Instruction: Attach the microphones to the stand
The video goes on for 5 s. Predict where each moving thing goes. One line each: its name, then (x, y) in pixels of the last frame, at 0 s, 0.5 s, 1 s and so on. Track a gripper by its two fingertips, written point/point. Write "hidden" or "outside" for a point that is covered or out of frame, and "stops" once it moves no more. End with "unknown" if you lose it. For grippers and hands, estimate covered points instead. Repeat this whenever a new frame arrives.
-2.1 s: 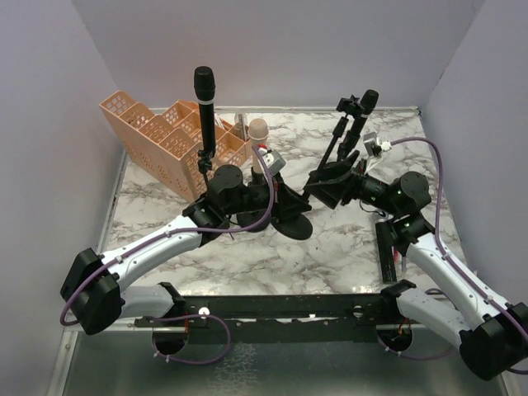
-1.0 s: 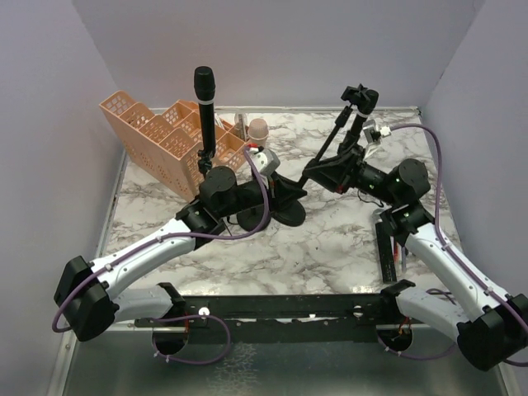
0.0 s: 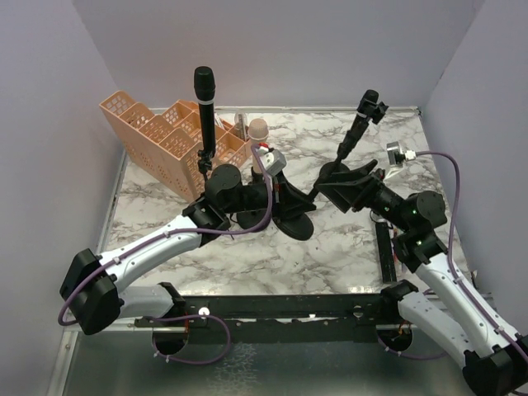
black round-base microphone stand with spring clip: (328, 177) (331, 186) (329, 180) (323, 158) (329, 172) (336, 182) (336, 183) (332, 177) (327, 173) (321, 169) (313, 177)
robot's left gripper: (315, 203)/(316, 205) (316, 215)/(316, 217) (318, 213)/(318, 215) (310, 180)/(312, 181) (312, 196)/(313, 197) (316, 210)/(317, 212) (317, 212)/(317, 214) (313, 203)/(314, 205) (302, 185)/(304, 187) (300, 193)/(302, 195) (298, 194)/(301, 198)
robot's right gripper: (319, 184)/(324, 175) (321, 192)/(321, 183) (318, 189)/(318, 185) (313, 155)/(316, 155) (323, 157)/(336, 155) (328, 183)/(332, 172) (323, 189)/(324, 183) (316, 176)/(317, 173) (310, 158)/(312, 159) (322, 146)/(330, 148) (327, 143)/(328, 143)

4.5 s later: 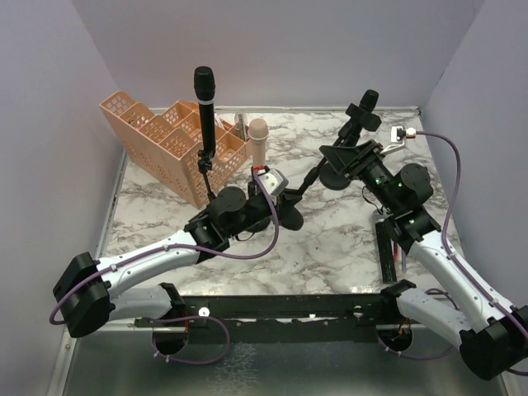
black round-base microphone stand with spring clip: (321, 169) (313, 177) (304, 185) (301, 195) (299, 206) stops
robot's left gripper: (300, 193)/(302, 195) (298, 194)/(302, 198) (275, 187)/(293, 207) (265, 185)/(283, 206) (265, 186)/(284, 206) (265, 172)/(289, 194) (283, 168)/(303, 197) (301, 157)/(310, 190) (309, 174)/(311, 196) (302, 170)/(305, 186) (298, 170)/(303, 185)
robot's right gripper: (322, 146)/(330, 148) (327, 143)/(327, 143) (306, 164)/(306, 163) (292, 188)/(292, 187) (288, 201)/(290, 191) (295, 199)/(299, 187) (310, 202)/(316, 193) (316, 205)/(322, 198) (319, 194)/(323, 191) (324, 182)/(330, 182) (339, 178)/(353, 185)

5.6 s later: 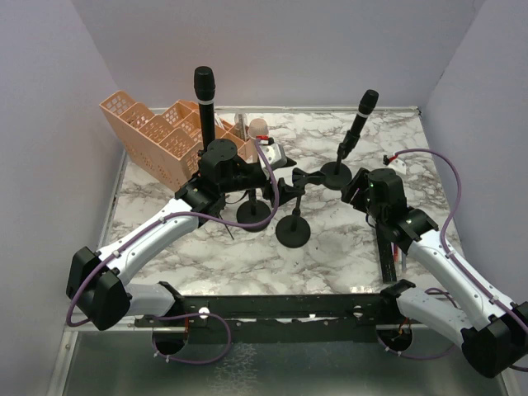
black microphone with silver mesh head: (384, 246) (384, 246) (384, 246) (384, 246) (382, 246) (370, 243) (363, 240) (360, 220) (359, 182) (350, 166) (338, 164)
robot's left gripper: (297, 164)/(305, 190) (300, 166)/(306, 193) (304, 181)/(304, 184) (302, 177)/(303, 181) (302, 175)/(303, 180) (302, 175)/(303, 179) (302, 175)/(303, 180) (302, 175)/(303, 179) (301, 174)/(303, 179) stops
robot's right gripper: (344, 188)/(360, 195) (346, 188)/(362, 195) (351, 190)/(367, 197) (367, 200)/(390, 211) (368, 215)/(388, 227) (362, 216)/(376, 224) (355, 222)/(372, 233) (363, 210)/(372, 215) (359, 160)/(368, 161) (340, 152)/(348, 146) (330, 155)/(336, 146)

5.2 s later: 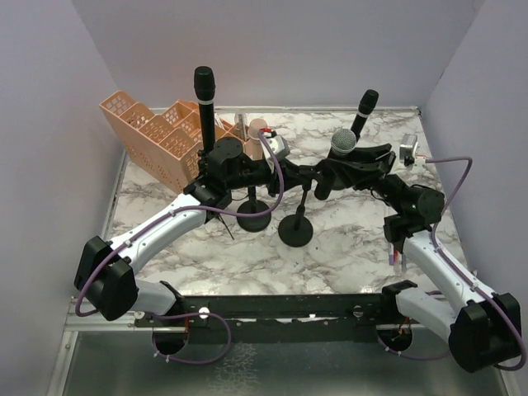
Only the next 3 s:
robot's left gripper: (305, 173)/(307, 177) (306, 177)/(308, 181) (304, 169)/(310, 191) (300, 161)/(308, 190) (269, 158)/(291, 176) (223, 189)/(249, 192) (175, 197)/(204, 194)
robot's right gripper: (328, 156)/(333, 147) (324, 159)/(327, 150) (323, 160)/(326, 151) (328, 163)/(337, 144) (354, 145)/(370, 140) (360, 184)/(379, 189) (378, 195)/(398, 208)

